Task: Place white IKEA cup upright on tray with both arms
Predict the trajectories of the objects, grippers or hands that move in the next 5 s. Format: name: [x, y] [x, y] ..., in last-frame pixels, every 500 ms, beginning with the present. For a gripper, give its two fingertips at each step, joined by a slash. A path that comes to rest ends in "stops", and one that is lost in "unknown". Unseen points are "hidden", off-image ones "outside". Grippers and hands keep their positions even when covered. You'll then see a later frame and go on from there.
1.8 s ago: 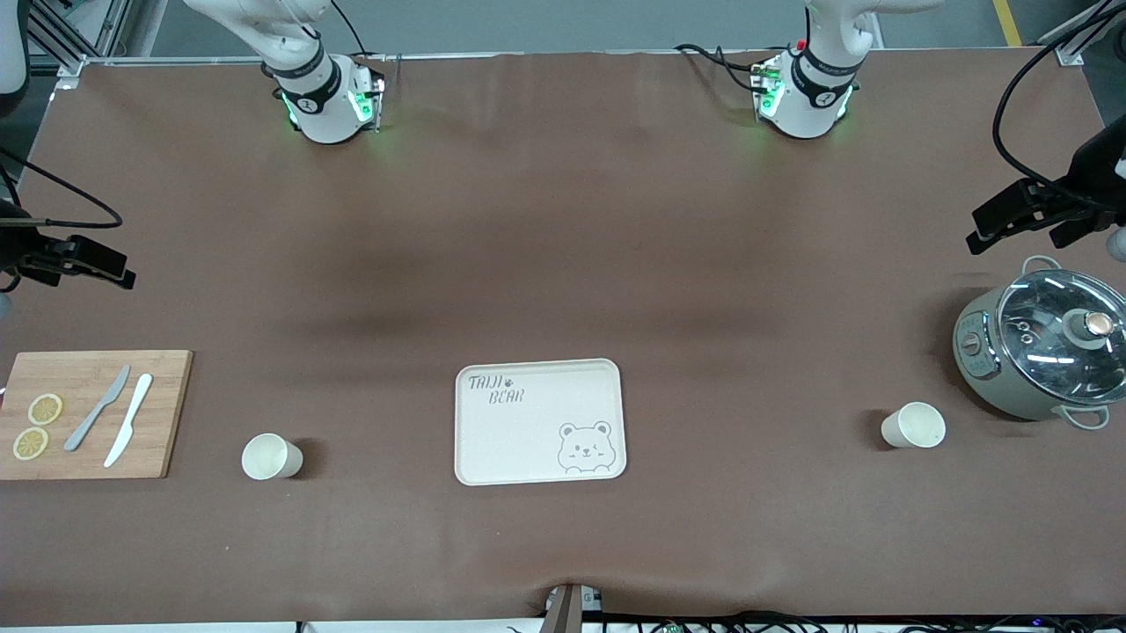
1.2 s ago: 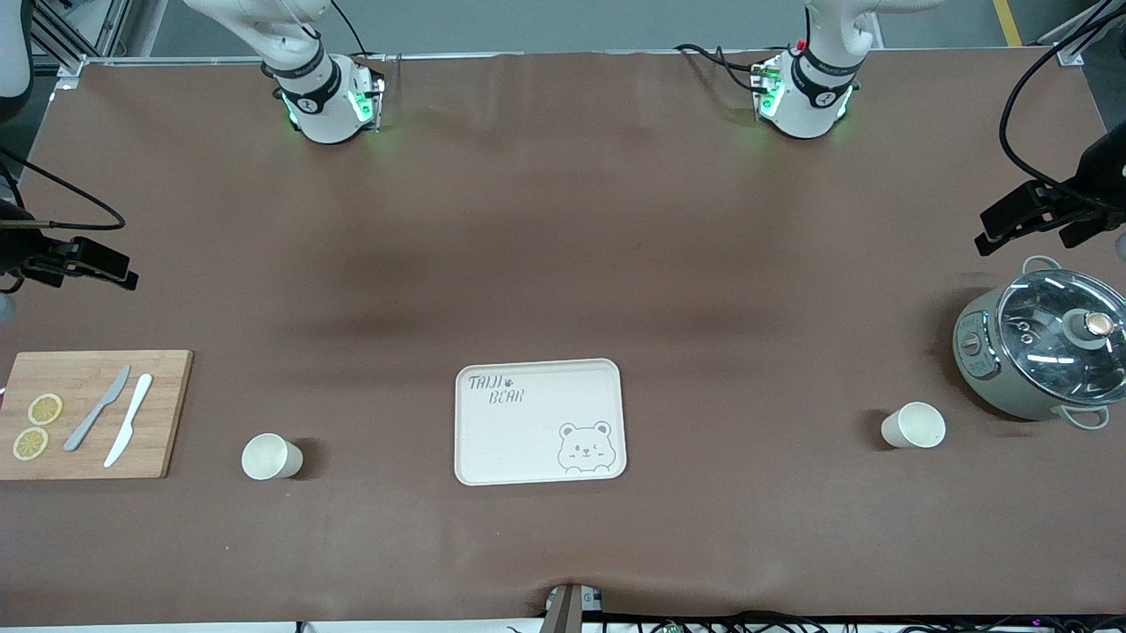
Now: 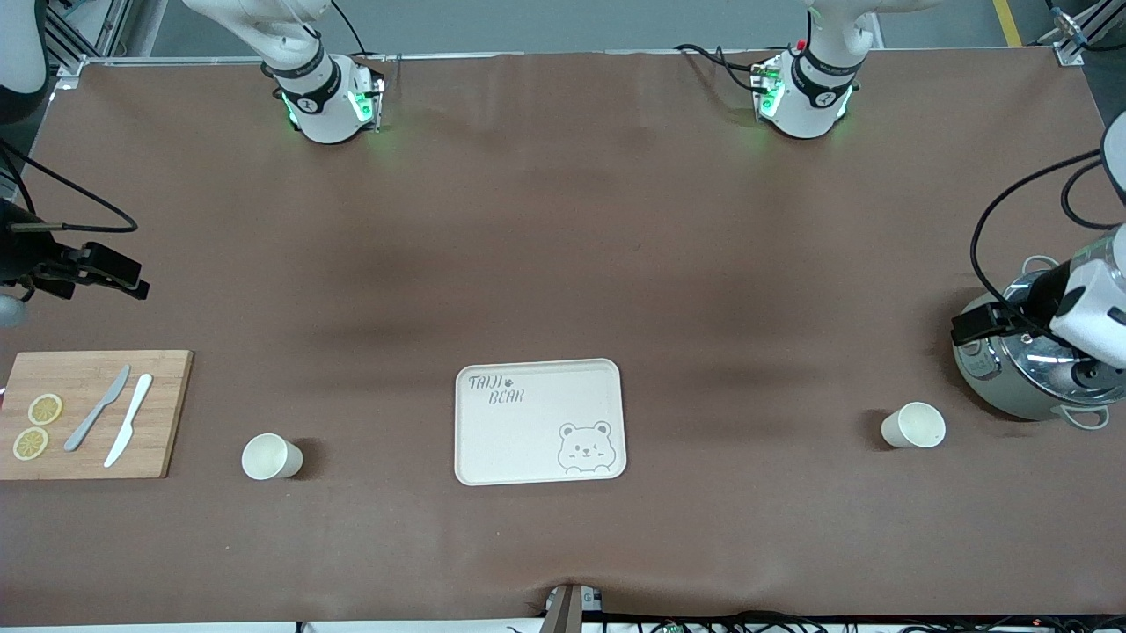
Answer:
white cup: [913, 426] [913, 426] [913, 426] [913, 426] [914, 426] [914, 428] [915, 429] [922, 441] [919, 445] [882, 446] [825, 447]
robot's left gripper: [957, 340]/[1026, 332] [966, 386]/[1030, 383] [969, 411]/[1028, 410] [943, 429]/[998, 429] [915, 432]/[966, 432] [918, 432]/[947, 432] [931, 433]/[933, 433] [940, 444]/[943, 444] [941, 448]/[943, 448] [905, 446]/[907, 446] [845, 446]/[847, 445]
robot's right gripper: [77, 294]/[145, 293] [102, 358]/[166, 358] [152, 402]/[210, 402] [183, 437]/[236, 437] [207, 459]/[258, 459] [221, 464]/[270, 461] [232, 465]/[279, 459] [233, 468]/[281, 462] [240, 467]/[284, 461] [264, 467]/[273, 466] [267, 467]/[269, 466]

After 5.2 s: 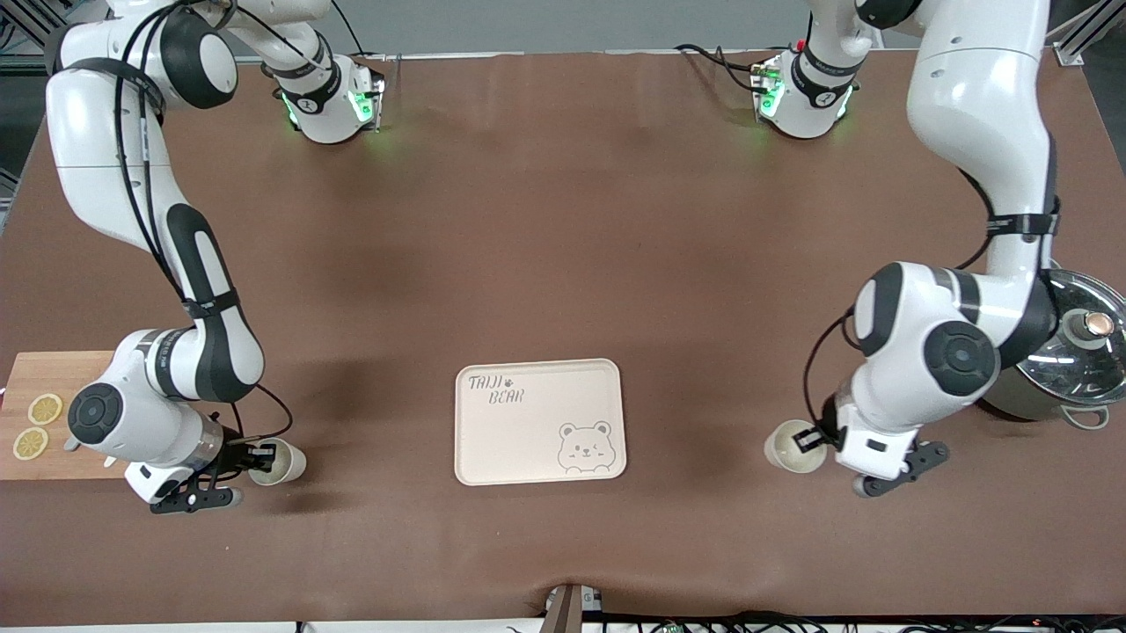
white cup: [276, 462] [275, 462] [329, 459] [399, 445] [432, 439] [461, 433] [479, 429] [487, 428] stops
white cup: [795, 447] [733, 434] [669, 420] [620, 406] [606, 402] [595, 399] stops
robot's left gripper: [812, 441]/[814, 440] [743, 427]/[745, 426] [680, 411]/[682, 409] [632, 396]/[634, 395] [613, 393]/[614, 392] [605, 389]/[607, 388] [600, 396]/[616, 384] [592, 407]/[621, 383] [603, 419]/[639, 387] [644, 421]/[685, 387] [726, 401]/[777, 372]
robot's right gripper: [266, 468]/[269, 467] [266, 465]/[268, 465] [319, 457]/[321, 457] [387, 441]/[389, 441] [432, 430]/[434, 431] [454, 430]/[456, 431] [471, 426]/[473, 427] [478, 426]/[480, 426] [478, 425]/[481, 426] [456, 422]/[490, 434] [428, 426]/[473, 442]

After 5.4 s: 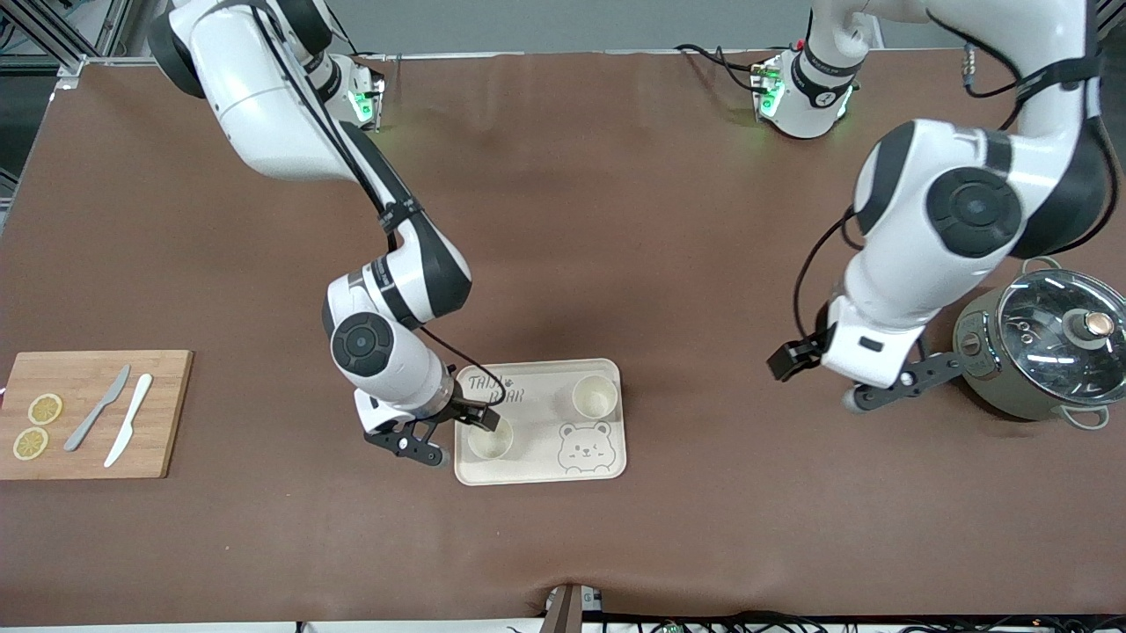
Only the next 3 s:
robot's left gripper: [782, 375]/[839, 353] [890, 333]/[956, 319] [956, 292]/[1029, 283] [984, 243]/[1061, 236] [983, 215]/[1061, 210] [991, 222]/[1070, 217] [992, 224]/[1071, 219]
robot's right gripper: [441, 409]/[488, 424] [411, 361]/[464, 378] [315, 248]/[382, 260] [147, 195]/[218, 199] [58, 225]/[129, 225] [68, 236]/[136, 237] [68, 237]/[137, 237]

